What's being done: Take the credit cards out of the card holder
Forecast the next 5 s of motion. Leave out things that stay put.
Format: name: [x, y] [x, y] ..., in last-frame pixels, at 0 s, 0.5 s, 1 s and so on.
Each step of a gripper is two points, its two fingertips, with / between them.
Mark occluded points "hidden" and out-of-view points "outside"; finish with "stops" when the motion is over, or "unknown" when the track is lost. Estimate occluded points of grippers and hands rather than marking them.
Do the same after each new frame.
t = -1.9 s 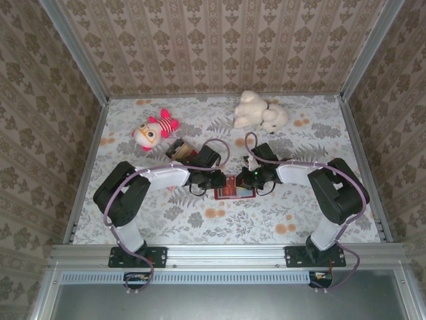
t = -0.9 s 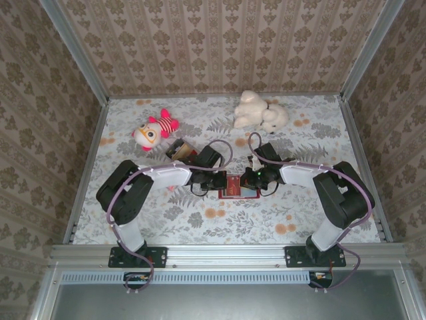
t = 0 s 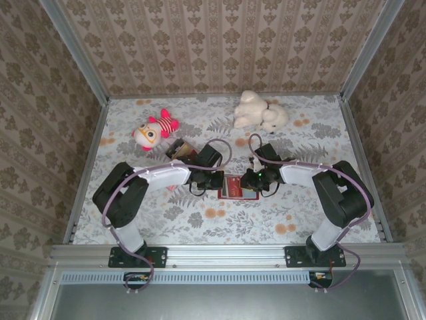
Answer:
red credit card: [235, 187] [234, 186] [234, 187] [234, 187] [236, 186] [236, 186] [240, 186] [248, 181] [247, 174] [239, 165] [236, 161]
robot's left gripper: [220, 186]/[220, 186] [224, 186]/[224, 186] [224, 186]/[224, 186] [224, 186]/[224, 186] [224, 186]/[224, 186] [227, 185]/[227, 185] [227, 186]/[228, 186] [227, 186]/[227, 186] [224, 179]/[231, 179] [225, 170]/[234, 166] [234, 160]/[237, 158]
robot's right gripper: [241, 186]/[244, 187] [239, 184]/[241, 185] [239, 185]/[242, 186] [240, 186]/[240, 186] [244, 185]/[244, 185] [244, 185]/[244, 185] [247, 185]/[247, 185] [255, 181]/[255, 181] [253, 175]/[254, 175] [246, 164]/[246, 164] [245, 160]/[245, 160]

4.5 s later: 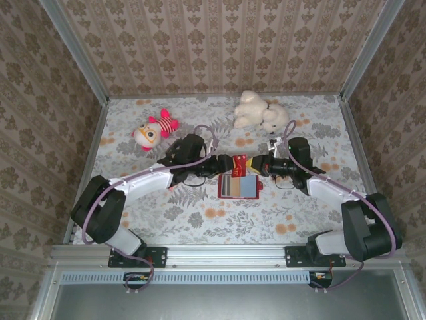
red credit card: [239, 165] [236, 161] [217, 160] [197, 158] [189, 158] stops
robot's left gripper: [226, 170]/[234, 166] [234, 160]/[237, 157] [226, 160]/[226, 160] [196, 151]/[196, 151] [185, 147]/[185, 147] [188, 152]/[188, 152] [186, 154]/[190, 157] [178, 143]/[192, 147] [171, 162]/[190, 161] [183, 172]/[199, 168] [209, 185]/[216, 182]
robot's right gripper: [246, 164]/[246, 164] [245, 160]/[245, 160] [245, 163]/[252, 170] [244, 173]/[261, 180] [244, 175]/[262, 181] [242, 175]/[261, 180] [242, 175]/[261, 181] [234, 177]/[253, 180] [230, 186]/[248, 185] [234, 188]/[247, 186] [236, 187]/[247, 186]

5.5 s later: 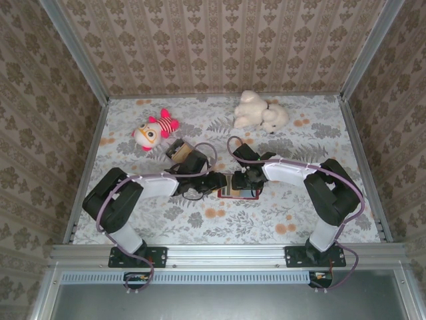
orange credit card: [234, 186] [234, 186] [234, 186] [234, 186] [235, 186] [236, 186] [244, 185] [251, 185] stops
robot's left gripper: [221, 187]/[226, 184] [222, 190]/[228, 187] [223, 191]/[229, 188] [226, 191]/[230, 189] [231, 186]/[235, 184] [241, 188]/[245, 186] [245, 186]/[250, 184] [250, 180]/[255, 178] [243, 183]/[246, 182] [244, 187]/[248, 186] [243, 188]/[247, 186]
robot's right gripper: [237, 186]/[247, 186] [237, 186]/[247, 186] [237, 186]/[247, 186] [237, 185]/[247, 186] [241, 176]/[253, 179] [249, 168]/[265, 175] [251, 170]/[266, 176] [257, 168]/[272, 175] [256, 179]/[260, 180] [256, 182]/[262, 183] [257, 184]/[261, 185]

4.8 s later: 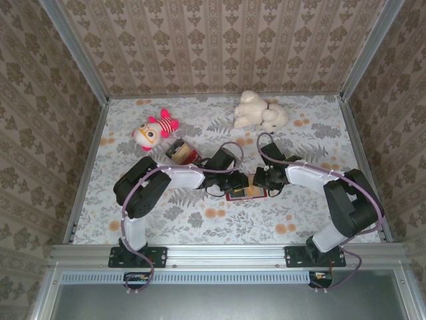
orange credit card: [252, 185] [249, 185] [246, 185] [244, 185] [238, 176] [232, 166] [227, 157] [223, 148] [220, 146] [218, 146] [202, 144]
robot's left gripper: [243, 188]/[247, 186] [244, 187]/[248, 186] [245, 187]/[246, 186] [240, 186]/[240, 186] [220, 174]/[221, 174] [224, 167]/[224, 167] [219, 160]/[219, 160] [217, 151]/[217, 151] [215, 141]/[216, 139] [216, 140]/[216, 140] [200, 139]/[200, 139]
robot's right gripper: [257, 183]/[261, 185] [256, 183]/[260, 185] [256, 183]/[260, 184] [256, 183]/[260, 184] [246, 168]/[255, 172] [233, 158]/[242, 164] [227, 146]/[229, 149] [223, 133]/[223, 133] [226, 126]/[226, 126] [227, 130]/[229, 137] [239, 142]/[253, 152]

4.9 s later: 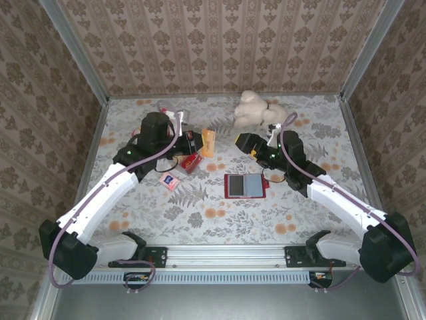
orange credit card: [208, 143] [178, 145] [176, 142] [177, 146] [179, 150] [180, 154] stops
robot's left gripper: [204, 140]/[204, 140] [182, 135]/[182, 135] [175, 137]/[175, 137] [181, 143]/[181, 143] [182, 146]/[182, 146] [178, 145]/[184, 149] [174, 129]/[186, 131] [191, 156]/[204, 154] [211, 172]/[222, 170] [220, 182]/[224, 181] [222, 186]/[223, 185]
robot's right gripper: [236, 139]/[249, 150] [243, 147]/[260, 156] [243, 147]/[260, 156] [243, 147]/[260, 156] [243, 147]/[260, 156] [243, 147]/[260, 156] [237, 159]/[256, 164] [237, 179]/[249, 181] [241, 184]/[246, 186] [238, 186]/[242, 188] [239, 187]/[242, 188]

